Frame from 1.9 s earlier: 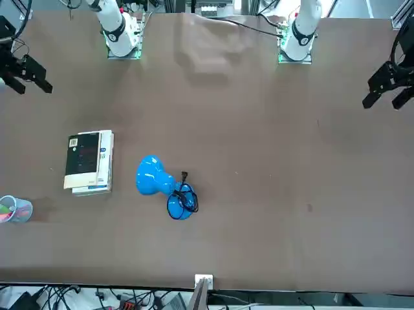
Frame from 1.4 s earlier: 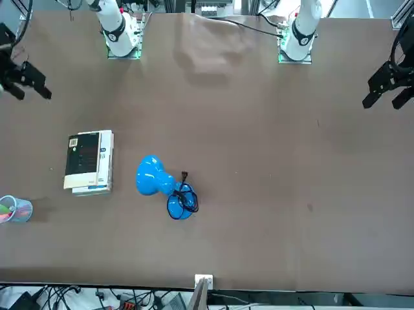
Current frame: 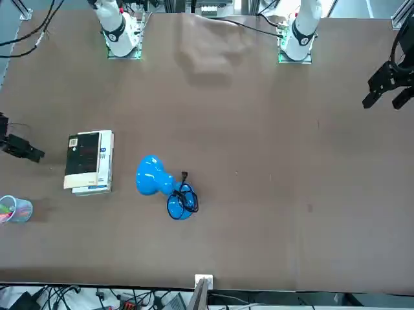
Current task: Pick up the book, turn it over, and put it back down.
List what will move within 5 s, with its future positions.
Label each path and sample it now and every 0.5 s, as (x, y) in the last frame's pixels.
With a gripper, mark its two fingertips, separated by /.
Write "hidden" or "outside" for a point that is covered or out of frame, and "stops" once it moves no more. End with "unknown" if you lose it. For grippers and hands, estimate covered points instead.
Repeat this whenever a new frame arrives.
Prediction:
black book with cream band: (82, 160) (82, 160) (82, 160) (83, 160) (83, 160) (83, 160) (83, 160) (85, 160) (82, 160) (61, 157) (37, 150)
left gripper: (43, 155)/(38, 161) (53, 162)/(52, 166) (65, 165)/(67, 168) (66, 164)/(69, 167) (67, 165)/(69, 167) (68, 165)/(70, 167) (70, 167)/(71, 168) (72, 167)/(72, 169) (68, 166)/(68, 167) (46, 161)/(46, 162) (24, 156)/(24, 157)

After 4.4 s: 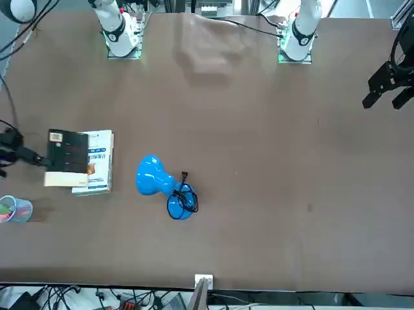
black book with cream band: (67, 158) (43, 152) (34, 152) (44, 152) (69, 154) (81, 156) (84, 160) (86, 162) stops
left gripper: (52, 162)/(52, 163) (29, 157)/(29, 158) (25, 156)/(25, 157) (43, 156)/(43, 157) (70, 159)/(70, 158) (86, 163)/(85, 161) (91, 165)/(89, 164) (93, 166)/(91, 165) stops

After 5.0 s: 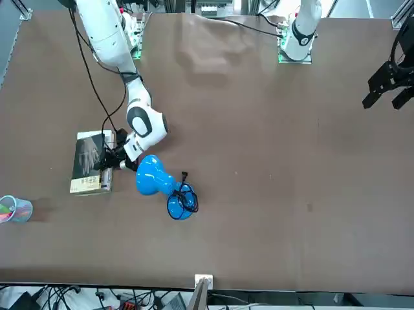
black book with cream band: (87, 163) (88, 163) (89, 164) (92, 166) (93, 168) (94, 168) (94, 168) (92, 168) (88, 168) stops
left gripper: (95, 168)/(93, 167) (96, 169)/(93, 166) (99, 170)/(92, 165) (104, 173)/(92, 166) (109, 173)/(91, 168) (111, 170)/(91, 168) (113, 169)/(93, 167) (112, 169)/(93, 167) (108, 167)/(89, 166) (107, 167)/(88, 166) (106, 161)/(86, 161)

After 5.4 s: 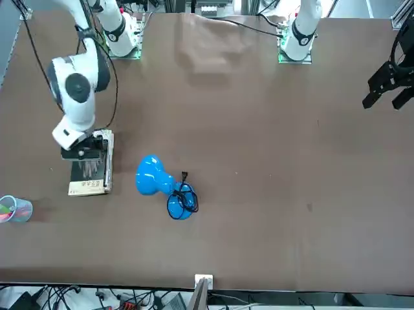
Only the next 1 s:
left gripper: (103, 145)/(83, 147) (81, 129)/(78, 139) (47, 119)/(27, 121)

